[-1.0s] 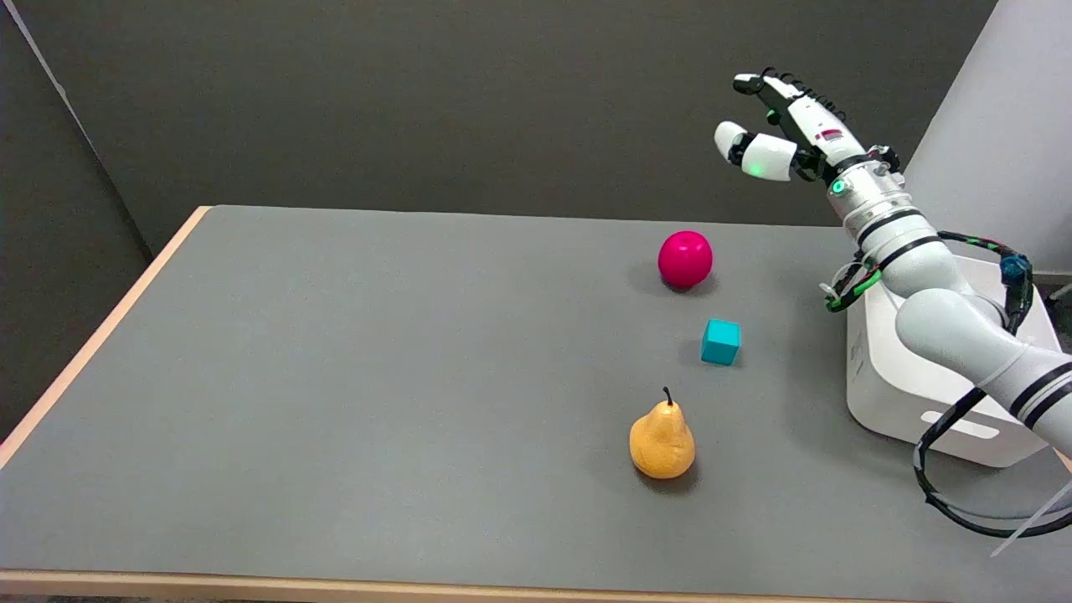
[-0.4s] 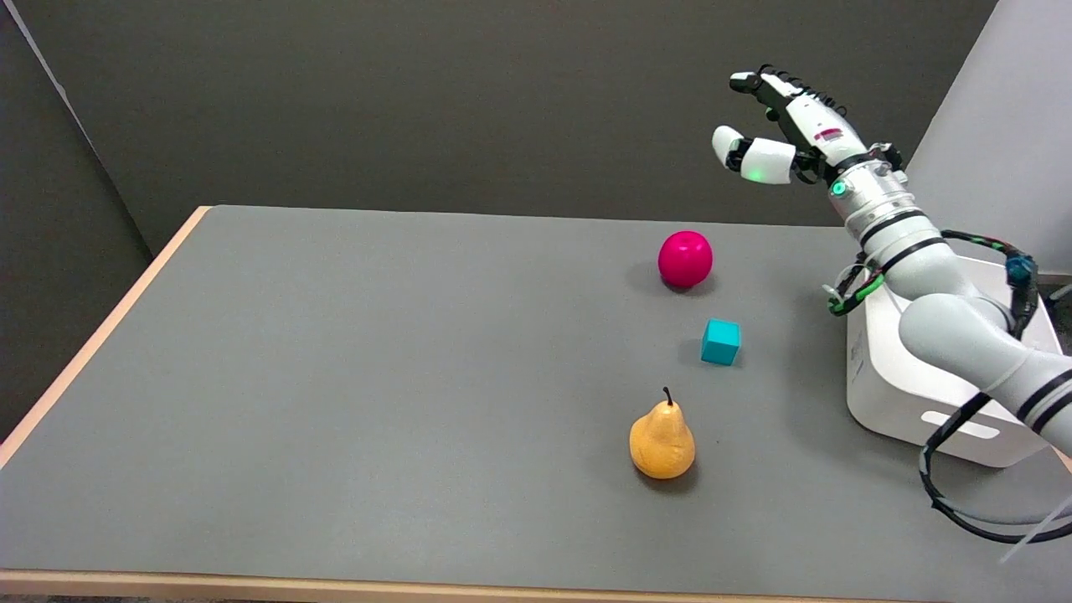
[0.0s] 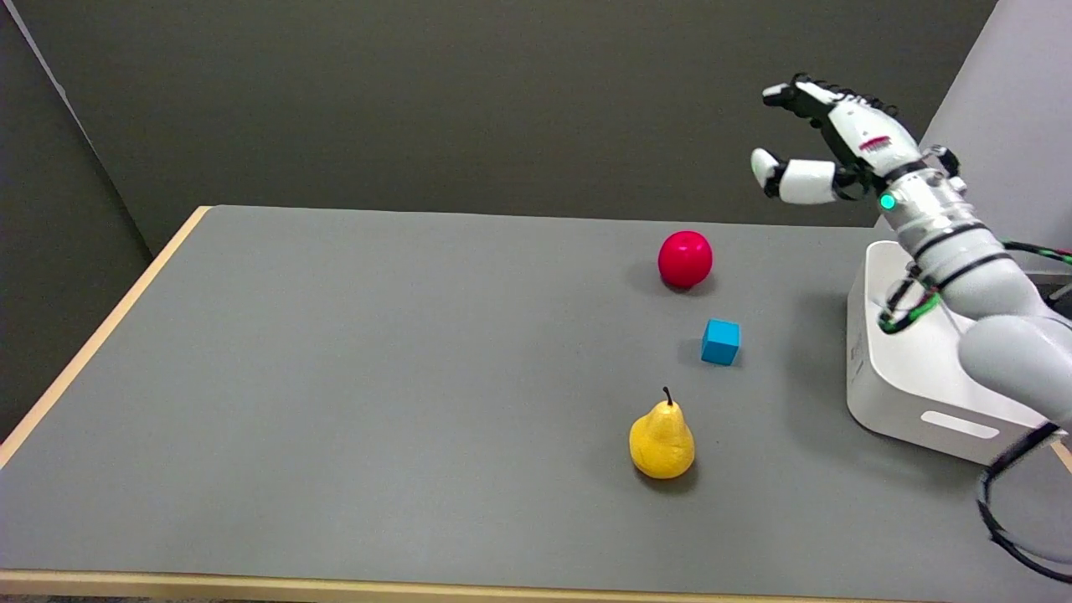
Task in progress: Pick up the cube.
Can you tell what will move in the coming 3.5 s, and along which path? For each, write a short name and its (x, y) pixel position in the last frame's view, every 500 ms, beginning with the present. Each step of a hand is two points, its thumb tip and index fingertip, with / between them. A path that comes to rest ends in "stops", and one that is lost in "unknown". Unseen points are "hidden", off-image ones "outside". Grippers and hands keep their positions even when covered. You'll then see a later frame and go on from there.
white robot hand: (757, 152)/(764, 97) (764, 217)/(760, 161) (742, 283)/(736, 222) (728, 328)/(720, 258) (721, 343)/(716, 271) (715, 359)/(711, 284) (717, 357)/(716, 295) (721, 351)/(724, 306)

